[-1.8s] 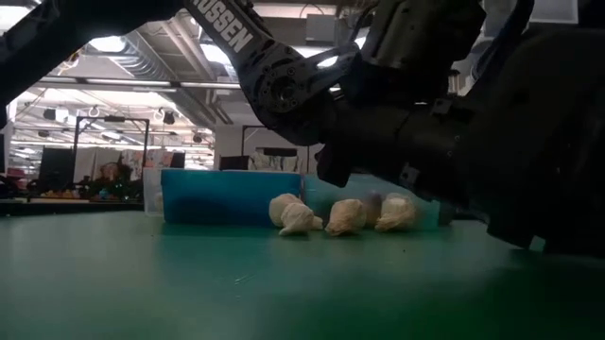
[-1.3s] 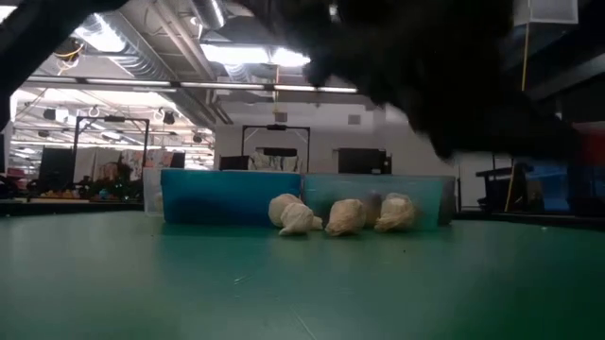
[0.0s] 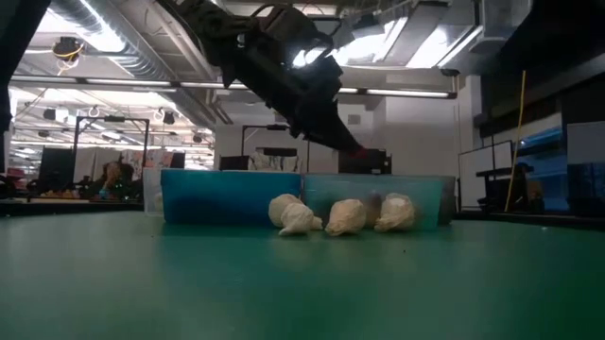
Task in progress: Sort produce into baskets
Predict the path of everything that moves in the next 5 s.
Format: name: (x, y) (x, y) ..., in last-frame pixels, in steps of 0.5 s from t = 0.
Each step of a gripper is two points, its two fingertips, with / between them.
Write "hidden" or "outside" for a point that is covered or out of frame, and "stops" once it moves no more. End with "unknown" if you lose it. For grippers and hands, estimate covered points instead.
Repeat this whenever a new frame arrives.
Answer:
small white garlic bulb: (297, 219) (297, 219) (297, 219) (297, 219) (304, 218) (314, 218) (322, 218) (322, 218) (317, 218) stops
robot's left gripper: (352, 150)/(356, 149) (360, 152)/(361, 149) (322, 118)/(317, 102) (310, 153)/(307, 152) (303, 222)/(304, 230) (305, 228)/(307, 231) (306, 228)/(307, 229) (303, 233)/(304, 233) (295, 242)/(294, 248) (294, 226)/(297, 233) (307, 209)/(314, 209)
robot's right gripper: (500, 54)/(497, 70) (489, 48)/(488, 64) (491, 46)/(489, 63) (483, 50)/(483, 66) stops

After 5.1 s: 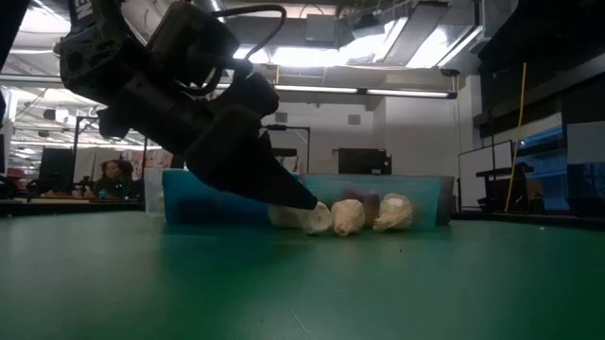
small white garlic bulb: (317, 218) (317, 218) (317, 218) (324, 185) (320, 87) (227, 57) (187, 150) hidden hidden hidden hidden
robot's left gripper: (308, 208)/(315, 208) (313, 219)/(323, 219) (312, 225)/(321, 225) (313, 227)/(320, 223) (330, 103)/(333, 82) (230, 59)/(241, 55) (183, 151)/(195, 151) (190, 151)/(207, 151) (248, 86)/(244, 59) (281, 110)/(284, 95) (340, 132)/(366, 134)

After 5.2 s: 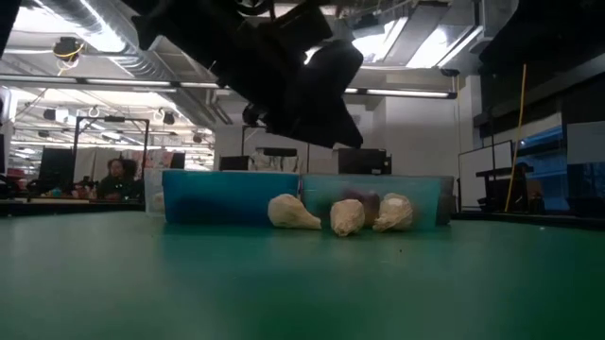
long-stemmed garlic bulb: (290, 212) (290, 212) (290, 212) (290, 212) (280, 212) (277, 212) (275, 212) (283, 212) (292, 212) (300, 212) (300, 212)
robot's left gripper: (335, 145)/(361, 145) (338, 154)/(339, 154) (325, 170)/(325, 170) (320, 190)/(320, 190) (310, 211)/(310, 211) (275, 233)/(275, 233) (265, 184)/(265, 184) (224, 199)/(224, 199) (261, 197)/(261, 197) (330, 155)/(330, 155) (335, 120)/(346, 114)

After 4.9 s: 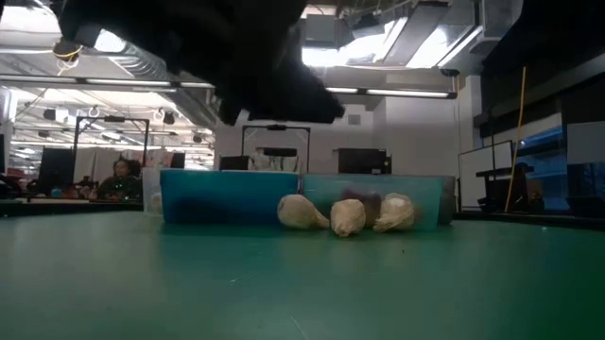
long-stemmed garlic bulb: (300, 212) (300, 212) (300, 212) (310, 212) (313, 212) (315, 208) (318, 171) (274, 91) (218, 79) (196, 127) hidden
robot's left gripper: (334, 123)/(342, 119) (310, 164)/(331, 161) (296, 188)/(318, 192) (296, 203)/(319, 207) (294, 227)/(319, 230) (300, 224)/(320, 224) (309, 194)/(322, 190) (269, 83)/(278, 74) (200, 84)/(207, 84) (178, 136)/(186, 140) (184, 145)/(198, 152)

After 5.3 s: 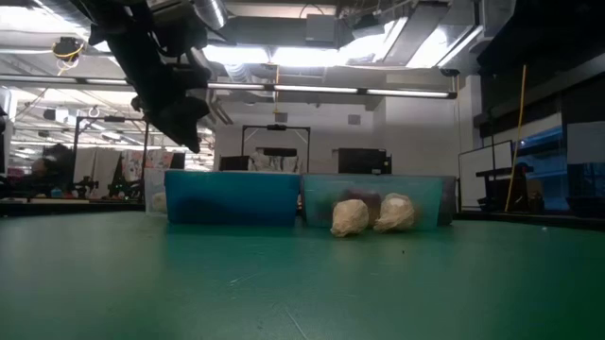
beige garlic bulb: (350, 217) (350, 217) (350, 217) hidden hidden hidden (355, 216) hidden hidden (185, 119) (164, 201)
robot's left gripper: (184, 145)/(198, 152) (226, 121)/(236, 111) (285, 87)/(297, 59) (334, 156)/(370, 150) (332, 214)/(370, 216) (333, 229)/(362, 232) (341, 228)/(361, 230) (360, 148)/(375, 145) outside (189, 119)/(198, 120) (206, 136)/(220, 129)
robot's right gripper: (481, 56)/(483, 68) (475, 66)/(479, 76) (474, 72)/(478, 82) (470, 75)/(475, 84) (468, 89)/(472, 97) (467, 88)/(471, 95) (475, 91)/(478, 102) stops

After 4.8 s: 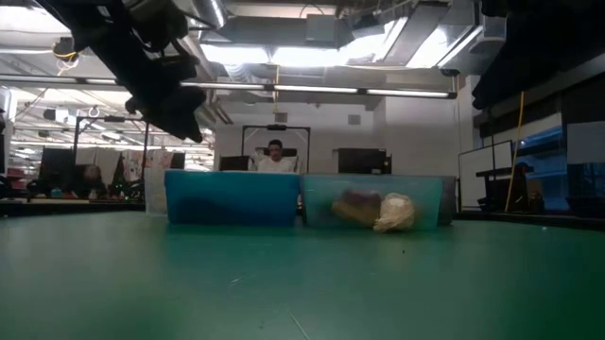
garlic bulb with white patch: (396, 212) (396, 212) (396, 212) (396, 212) (396, 212) hidden hidden (391, 61) (293, 69) (216, 101) (212, 140)
robot's left gripper: (187, 139)/(201, 141) (263, 82)/(268, 61) (336, 119)/(364, 109) (385, 180)/(426, 185) (369, 213)/(407, 219) (374, 229)/(400, 233) (384, 231)/(387, 232) (400, 122)/(402, 121) (263, 14)/(264, 14) (190, 116)/(192, 117) (198, 148)/(200, 148)

